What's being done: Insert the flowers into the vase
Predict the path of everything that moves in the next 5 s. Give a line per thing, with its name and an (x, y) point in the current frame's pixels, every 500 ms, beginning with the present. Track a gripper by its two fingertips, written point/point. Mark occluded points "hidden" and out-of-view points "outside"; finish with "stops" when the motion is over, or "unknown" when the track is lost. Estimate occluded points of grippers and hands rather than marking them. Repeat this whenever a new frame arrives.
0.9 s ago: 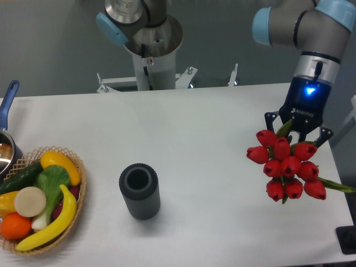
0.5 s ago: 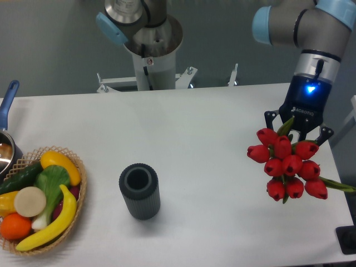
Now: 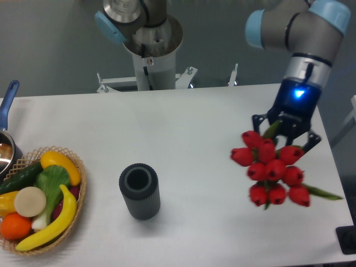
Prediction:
red tulip bouquet: (273, 169) (217, 156) (160, 143) (130, 139) (122, 142) (121, 150) (134, 168) (141, 173) (144, 175) (143, 179) (143, 179)
gripper: (278, 172)/(264, 167) (223, 180)/(209, 171) (164, 166)/(153, 155) (122, 160)/(113, 148) (119, 159)/(111, 146) (126, 169)/(118, 156) (141, 187)/(132, 175) (144, 187)/(136, 176) (148, 190)/(137, 174) (162, 194)/(139, 166) (175, 189)/(150, 164)

